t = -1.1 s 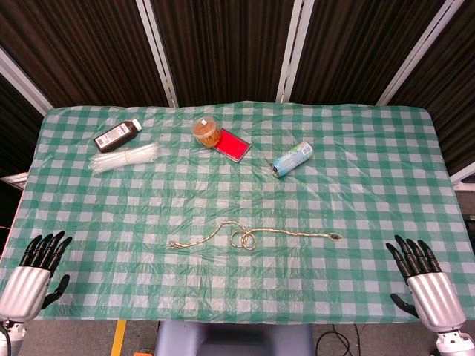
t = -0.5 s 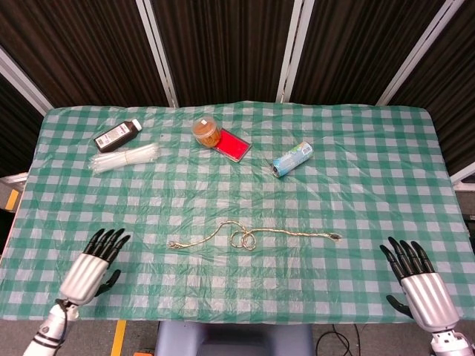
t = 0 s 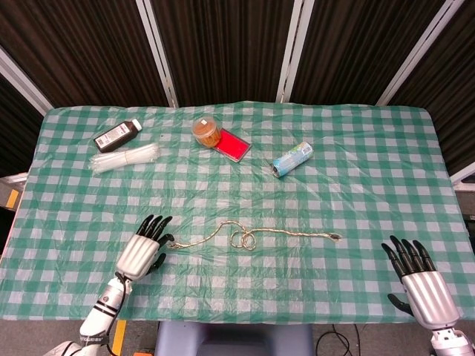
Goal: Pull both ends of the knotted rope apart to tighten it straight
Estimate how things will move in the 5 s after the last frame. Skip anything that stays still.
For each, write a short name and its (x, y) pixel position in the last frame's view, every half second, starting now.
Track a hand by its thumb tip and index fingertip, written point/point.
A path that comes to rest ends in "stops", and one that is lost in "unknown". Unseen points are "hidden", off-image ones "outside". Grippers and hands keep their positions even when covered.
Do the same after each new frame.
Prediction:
left robot hand: (164, 254)/(173, 240) (174, 250)/(179, 242) (180, 251)/(184, 243) (180, 249)/(181, 244) (177, 251)/(178, 247) (172, 252)/(173, 248) (169, 251)/(170, 247) (169, 250)/(170, 246) (169, 250)/(170, 246) (162, 245)/(163, 241) (152, 239)/(152, 234)
right robot hand: (388, 295)/(382, 244) (390, 294)/(384, 243) (391, 293)/(386, 241) (391, 293)/(386, 241) (380, 289)/(371, 240) (336, 256)/(326, 231) (325, 240)/(318, 228) (325, 238)/(320, 231) (325, 238)/(321, 232) (337, 235)/(335, 229) (361, 229)/(358, 223)

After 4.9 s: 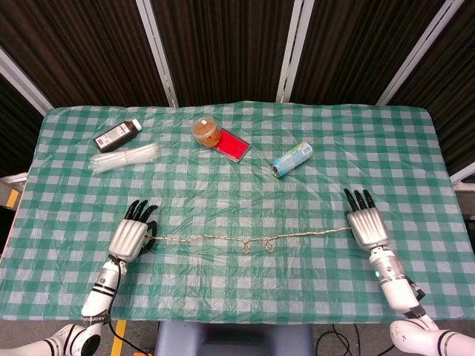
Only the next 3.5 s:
beige twisted rope: (255, 239) (268, 231) (276, 228) (277, 230) stops
left robot hand: (153, 240)/(154, 235) (146, 236)/(147, 231) (144, 235)/(145, 231) (144, 234)/(145, 230) (145, 235)/(145, 231) (146, 234)/(149, 226) (138, 233)/(144, 205) (118, 231)/(120, 195)
right robot hand: (354, 230)/(351, 224) (387, 225)/(386, 220) (405, 225)/(405, 220) (407, 227)/(407, 222) (408, 229)/(408, 225) (406, 231)/(404, 224) (409, 230)/(406, 203) (422, 236)/(423, 197)

